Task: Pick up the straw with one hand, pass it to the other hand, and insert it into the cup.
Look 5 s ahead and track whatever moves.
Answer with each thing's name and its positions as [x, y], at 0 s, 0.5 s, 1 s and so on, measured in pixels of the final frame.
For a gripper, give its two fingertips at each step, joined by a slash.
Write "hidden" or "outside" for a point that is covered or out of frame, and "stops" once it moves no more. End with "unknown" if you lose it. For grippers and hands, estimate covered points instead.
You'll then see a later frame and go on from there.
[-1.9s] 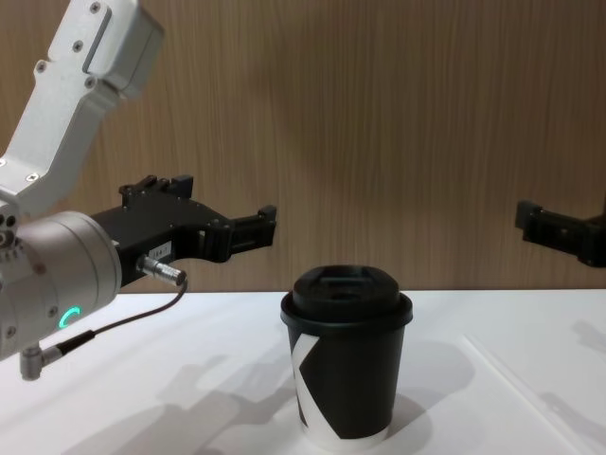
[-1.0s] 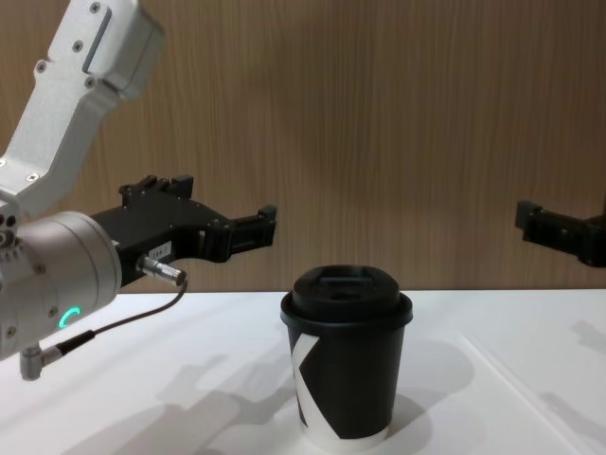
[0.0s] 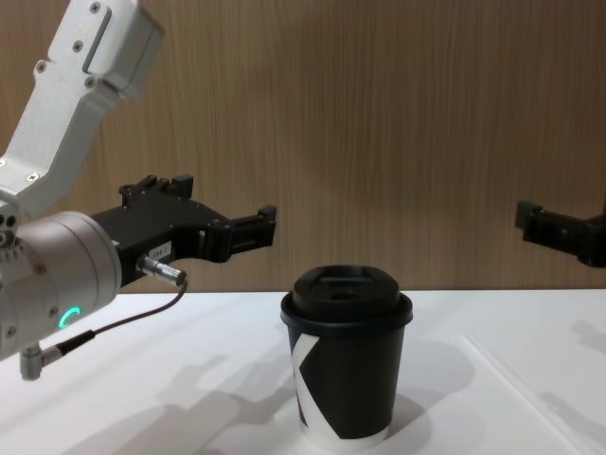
right gripper: [522, 214]/[604, 203] [518, 230]/[604, 217] [506, 275]/[593, 259] [493, 327]/[579, 306] [499, 363]/[584, 336] [505, 400]/[590, 367] [509, 408]/[595, 380] [514, 420]/[600, 396] [517, 427]/[601, 404] [521, 432]/[600, 409] [533, 430]/[590, 414]

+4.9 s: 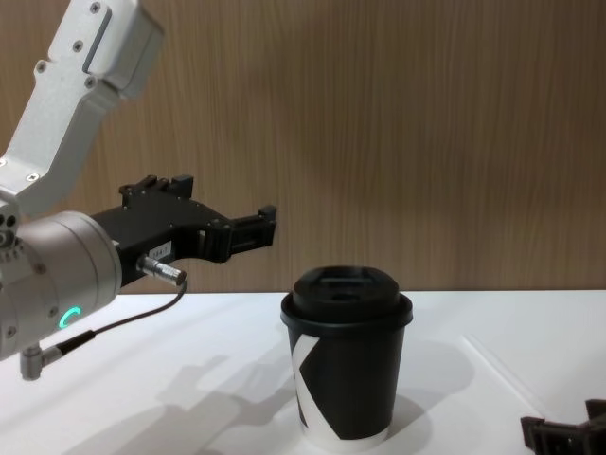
white straw: [525, 394] [525, 394] [509, 391] [517, 379] [527, 298] [541, 185] [555, 73] [563, 6] hidden hidden hidden
left gripper: [270, 219]/[187, 188] [270, 219]/[187, 188] [270, 219]/[187, 188] [270, 219]/[187, 188] [270, 219]/[187, 188] [270, 219]/[187, 188] [270, 219]/[187, 188] [270, 219]/[187, 188] [270, 219]/[187, 188] [276, 210]/[193, 179] [311, 144]/[227, 121]
right gripper: [527, 431]/[593, 412] [553, 427]/[578, 419] [565, 426]/[573, 423] [570, 409]/[578, 407] [581, 338]/[589, 336] [581, 218]/[589, 215] [581, 97]/[589, 93] [581, 25]/[589, 21] outside outside outside

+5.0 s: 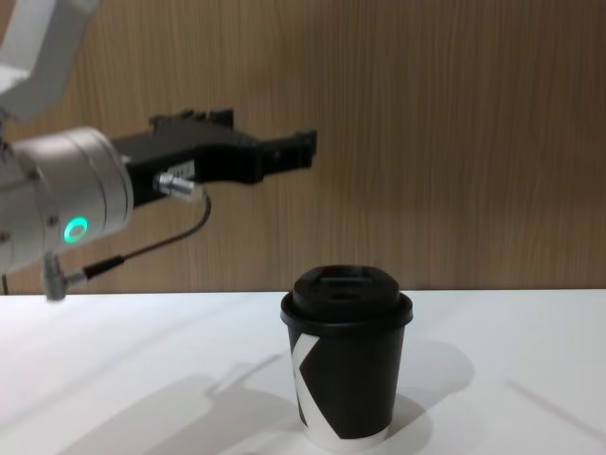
left gripper: [311, 144]/[227, 121] [354, 33]/[271, 31] outside outside outside outside outside outside outside outside outside

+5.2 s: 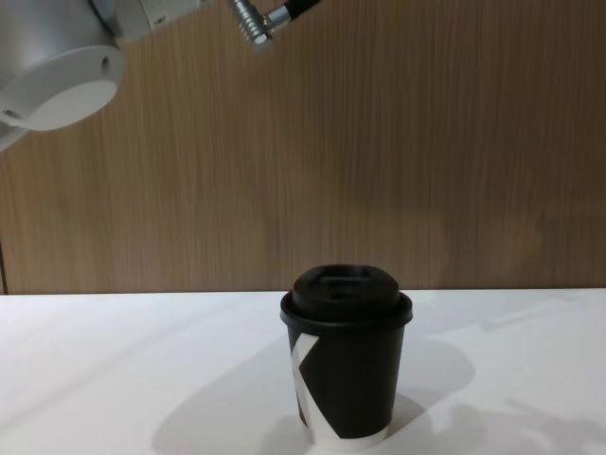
white straw: hidden hidden [472, 4] [404, 10] [386, 24] [366, 51] [350, 79] [346, 113] [344, 132] [346, 140] [340, 172]
left gripper: outside outside outside outside outside outside [366, 64]/[356, 63] [362, 106]/[352, 104] [361, 133]/[350, 131] [362, 145]/[351, 143] [370, 150]/[345, 147]

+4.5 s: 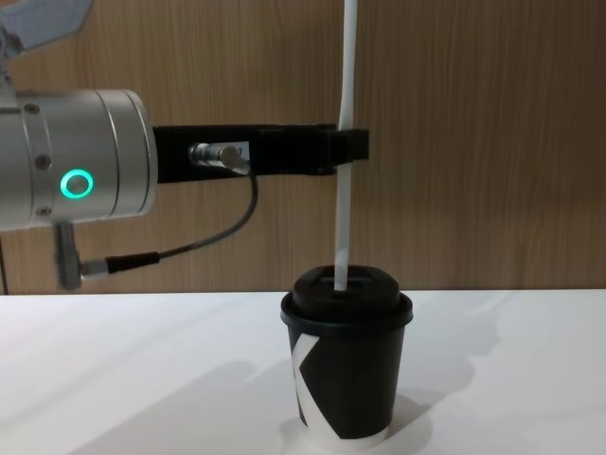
white straw: [346, 140] [340, 172] [333, 205] [329, 235] [330, 256] stops
left gripper: [362, 145]/[351, 143] [370, 150]/[345, 147] [379, 156]/[338, 151] [390, 160]/[328, 153] [411, 158]/[307, 152] outside outside outside outside outside outside

